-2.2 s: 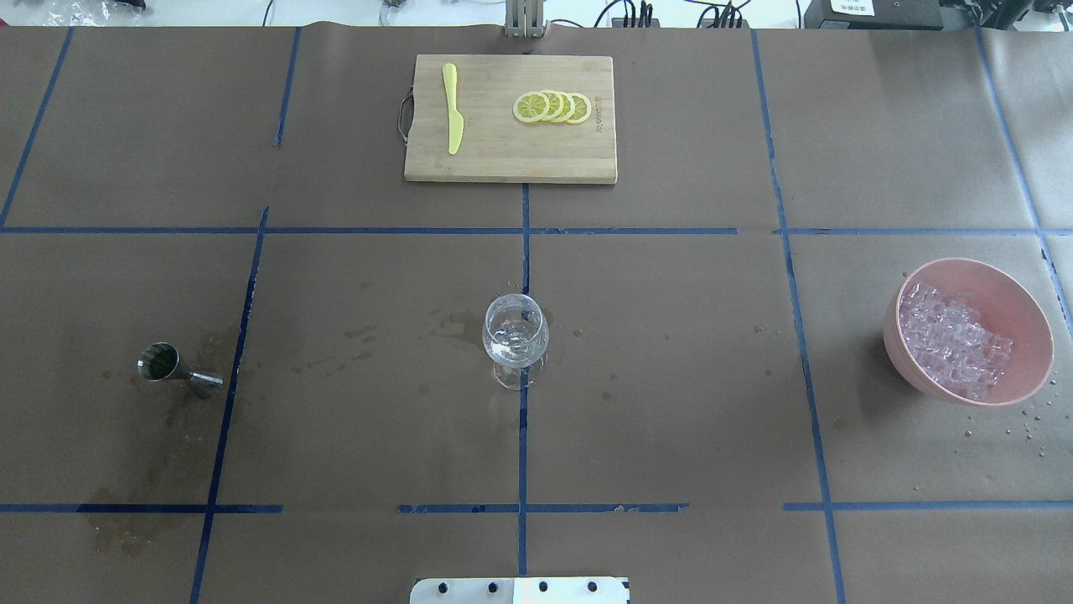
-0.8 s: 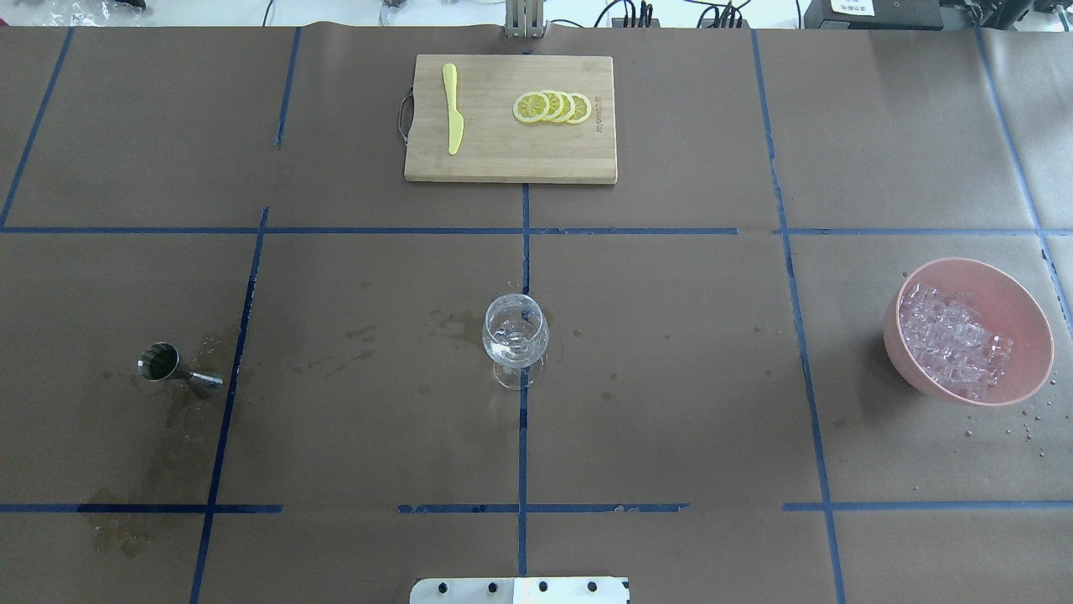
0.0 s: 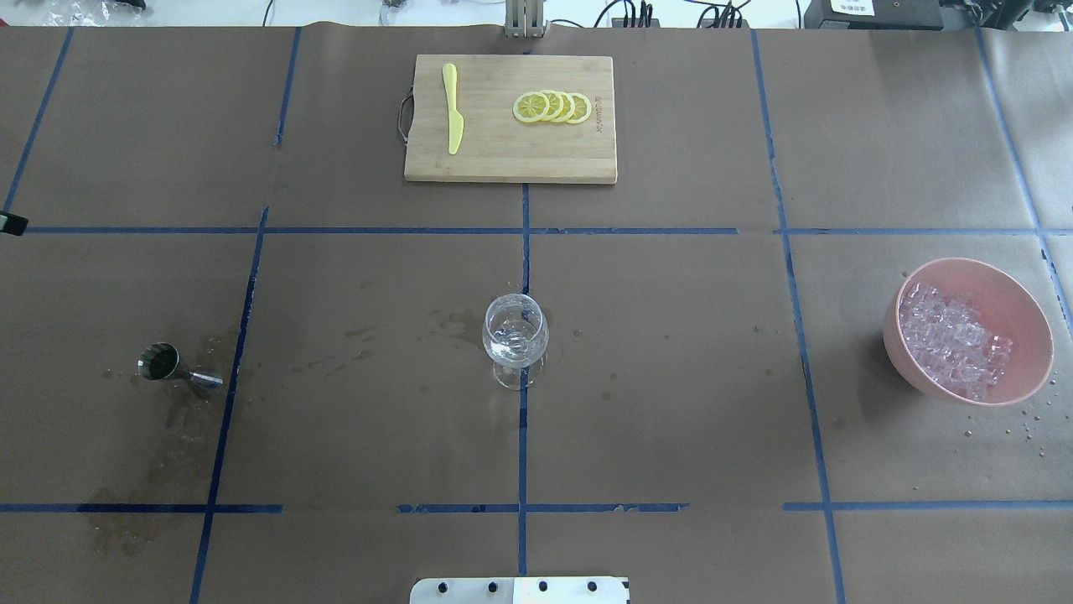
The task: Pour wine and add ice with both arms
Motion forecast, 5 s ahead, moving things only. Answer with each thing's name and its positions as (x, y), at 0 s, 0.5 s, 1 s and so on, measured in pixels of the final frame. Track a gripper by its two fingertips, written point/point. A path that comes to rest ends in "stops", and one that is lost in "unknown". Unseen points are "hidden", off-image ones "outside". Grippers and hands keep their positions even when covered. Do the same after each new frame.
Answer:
robot's left gripper: (10, 229)/(52, 255) (19, 294)/(62, 325) (5, 336)/(50, 368) (52, 373)/(100, 396) (74, 391)/(126, 409) (84, 402)/(137, 419) (116, 401)/(174, 418) (129, 389)/(190, 403) (139, 386)/(198, 399) (143, 364)/(203, 374) (152, 358)/(202, 367)

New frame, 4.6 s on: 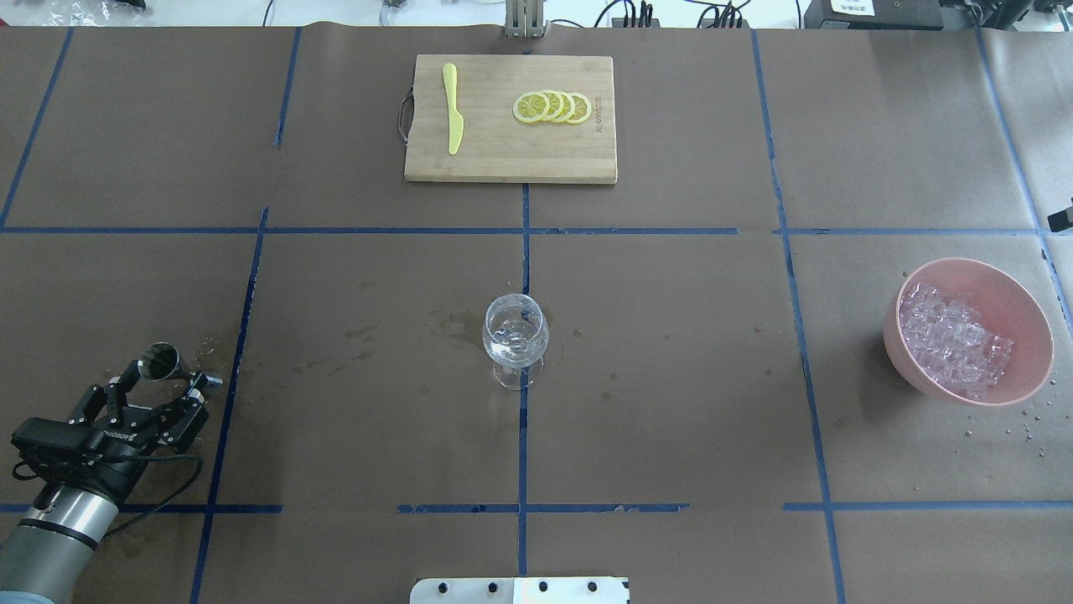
steel jigger: (174, 366) (177, 359) (179, 351) (181, 344) (248, 321) (315, 299) (376, 283) (420, 287) (464, 291) stops
robot's left gripper: (145, 361)/(203, 371) (156, 358)/(201, 365) (183, 353)/(197, 356) (193, 337)/(208, 340) (261, 317)/(275, 321) (342, 289)/(357, 295) (394, 269)/(411, 276) (431, 270)/(447, 278) (452, 284)/(465, 295) (453, 282)/(465, 295) (453, 275)/(462, 289)

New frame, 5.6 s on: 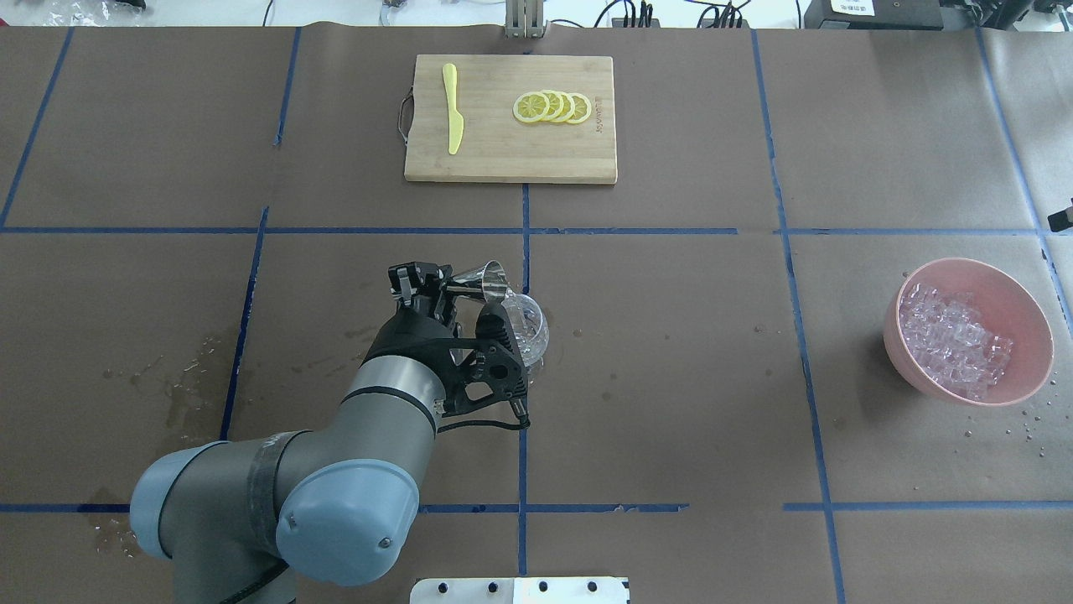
steel jigger: (459, 284) (455, 290) (452, 288) (449, 285) (434, 276) (419, 267) (393, 263) (339, 276) (273, 294) (192, 317) (167, 330)
robot's left gripper: (446, 270)/(451, 286) (450, 272)/(452, 287) (451, 273)/(449, 289) (450, 268)/(447, 283) (442, 252)/(445, 269) (414, 252)/(426, 265) (390, 259)/(404, 271) (354, 272)/(370, 281) (286, 297)/(301, 302) (196, 315)/(210, 317) (177, 327)/(191, 328)

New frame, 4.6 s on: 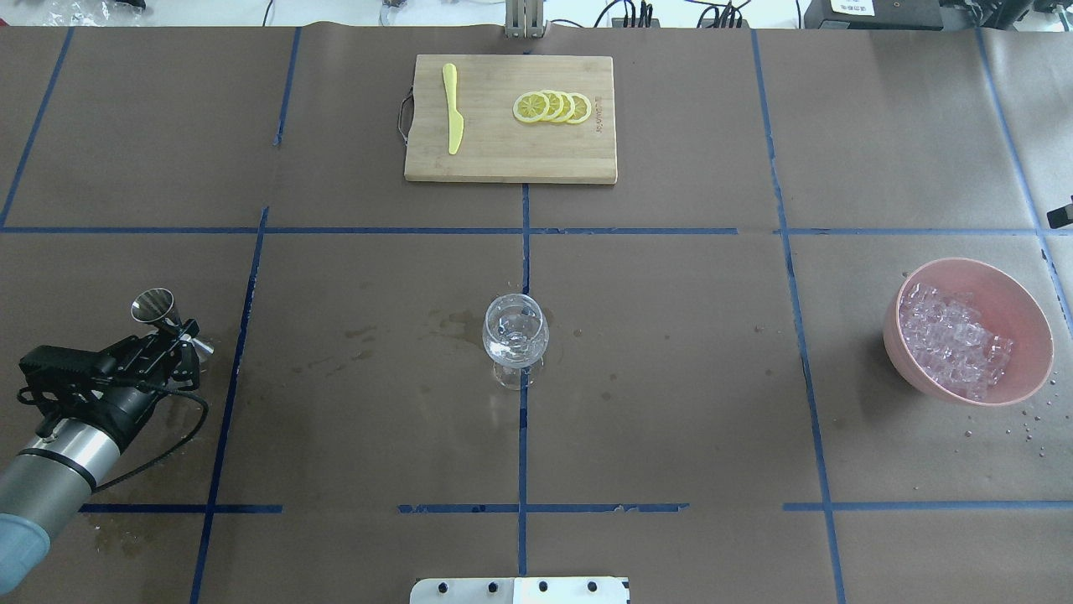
steel jigger: (169, 322) (166, 333) (166, 339) (166, 345) stops
robot's left gripper: (183, 319)/(197, 321) (178, 330)/(192, 332) (177, 337)/(191, 339) (171, 338)/(200, 342) (153, 349)/(214, 358) (135, 378)/(195, 401) (59, 390)/(111, 428) outside/(47, 421) outside/(27, 384) outside/(26, 374) outside/(18, 382)
robot's right gripper: (1044, 226)/outside (1045, 226)/outside (1044, 226)/outside (1044, 226)/outside (1045, 225)/outside (1043, 222)/outside (1034, 207)/outside (990, 234)/(1044, 249) (951, 281)/(1011, 297) (930, 315)/(992, 335) (933, 324)/(990, 343)

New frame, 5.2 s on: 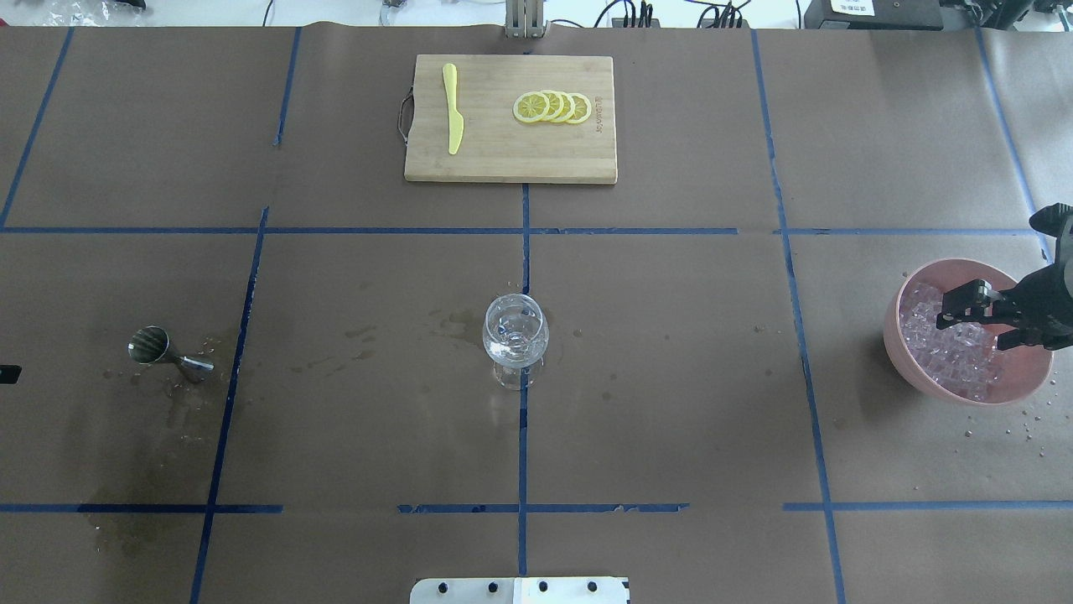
clear ice cube: (966, 336) (965, 334) (953, 322) (888, 288) (823, 254) (740, 246) (623, 288) (546, 313) (522, 314) (512, 320) (513, 332)
robot's left gripper: outside/(14, 372) outside outside outside outside outside outside outside outside stops
robot's right gripper: (933, 327)/(988, 346) (943, 334)/(960, 340) (938, 321)/(955, 327) (905, 261)/(922, 268) (844, 226)/(862, 234) (708, 242)/(726, 253) (584, 291)/(604, 302) (528, 309)/(548, 320) (507, 309)/(527, 320) (497, 306)/(520, 319) (506, 277)/(574, 316)

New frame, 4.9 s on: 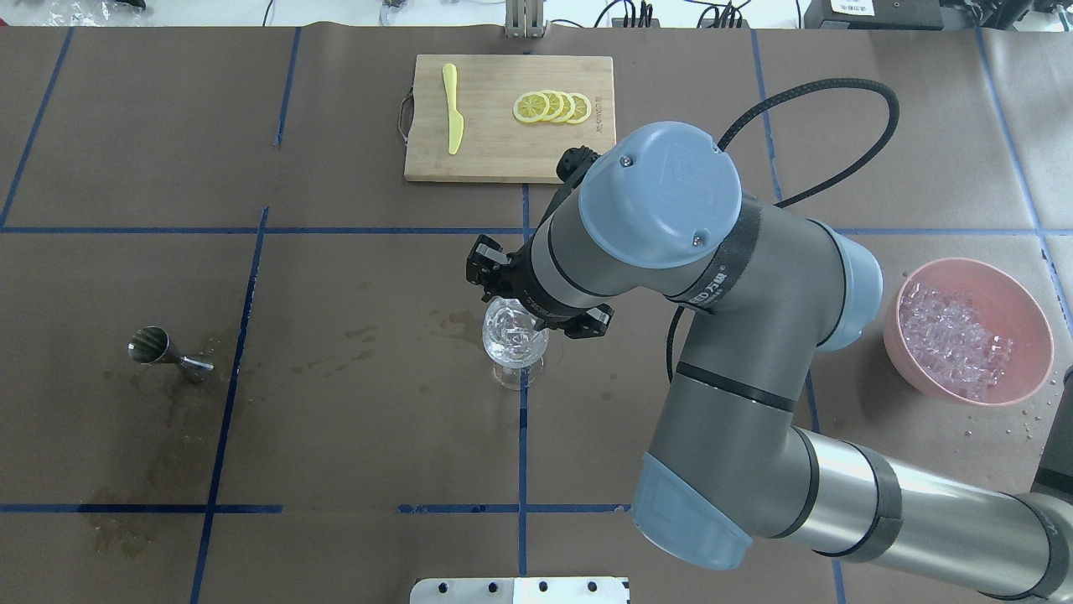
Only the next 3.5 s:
robot's right gripper: (497, 286)/(555, 319) (643, 243)/(713, 277) (803, 221)/(878, 236) (959, 181)/(1032, 180) (1067, 188)/outside outside (1071, 191)/outside (1067, 186)/outside

